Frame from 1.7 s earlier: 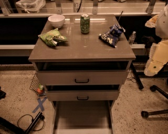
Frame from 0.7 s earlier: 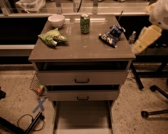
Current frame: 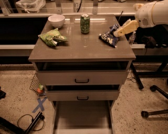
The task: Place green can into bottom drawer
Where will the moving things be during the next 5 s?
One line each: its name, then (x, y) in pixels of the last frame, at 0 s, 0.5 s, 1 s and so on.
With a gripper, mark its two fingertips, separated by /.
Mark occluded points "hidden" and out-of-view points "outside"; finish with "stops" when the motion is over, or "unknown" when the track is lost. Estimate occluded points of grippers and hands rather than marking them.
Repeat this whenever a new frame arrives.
green can: (85, 24) (85, 24) (85, 24) (85, 24) (85, 24) (85, 24) (83, 24) (83, 23) (82, 20) (82, 16) (86, 9)
robot gripper: (115, 34)/(134, 7) (111, 32)/(130, 6) (106, 29)/(126, 6) (95, 26)/(111, 9) (85, 23)/(96, 12) (78, 21)/(84, 15) (76, 21)/(82, 15) (75, 19)/(80, 14) (75, 15)/(80, 10) (75, 11)/(80, 5) (79, 5)/(84, 2)

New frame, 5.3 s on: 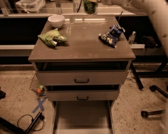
green can: (90, 3) (89, 9) (86, 29) (84, 46) (86, 53) (84, 70) (84, 90) (85, 98) (85, 101) (84, 107) (83, 112)
robot gripper: (83, 0)/(89, 0) (81, 4)/(88, 0) (77, 23)/(86, 13) (77, 41)/(87, 30) (78, 49)/(88, 38) (78, 68)/(86, 57) (78, 90)/(85, 78) (80, 98)/(86, 87) (80, 101)/(85, 91) (79, 107)/(84, 97) (78, 113)/(82, 103)

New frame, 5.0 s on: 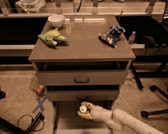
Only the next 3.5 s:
green can: (83, 112) (82, 112) (82, 113) (82, 113) (83, 114) (84, 117) stops
robot gripper: (78, 113)/(82, 103) (77, 114)/(80, 105) (77, 114)/(80, 106) (77, 115)/(80, 106) (79, 116)/(81, 108) (80, 119)/(82, 110) stops

